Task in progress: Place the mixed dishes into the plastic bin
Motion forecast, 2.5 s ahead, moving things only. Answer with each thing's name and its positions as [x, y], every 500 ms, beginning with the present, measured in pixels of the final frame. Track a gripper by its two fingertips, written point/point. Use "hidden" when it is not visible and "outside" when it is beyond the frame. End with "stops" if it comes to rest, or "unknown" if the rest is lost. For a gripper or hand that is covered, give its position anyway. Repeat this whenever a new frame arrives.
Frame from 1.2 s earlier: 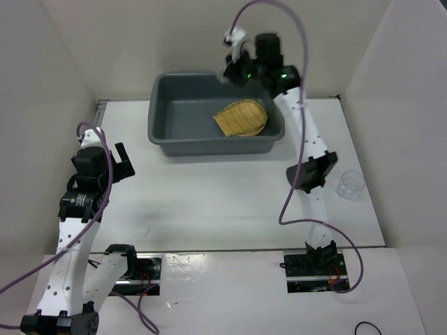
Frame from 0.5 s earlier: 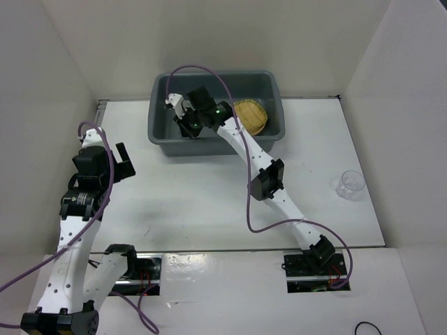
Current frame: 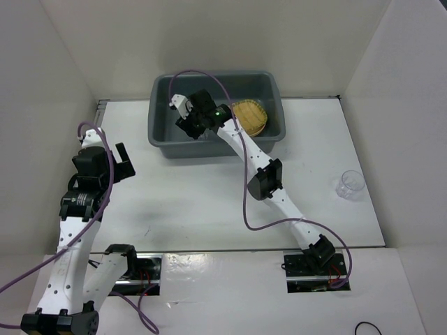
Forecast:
robot's right gripper: [188, 136]/[194, 126] [193, 89]/[212, 73] [302, 110]/[325, 101] [307, 156]/[331, 145] [331, 170]/[356, 162] [322, 186]/[344, 178]

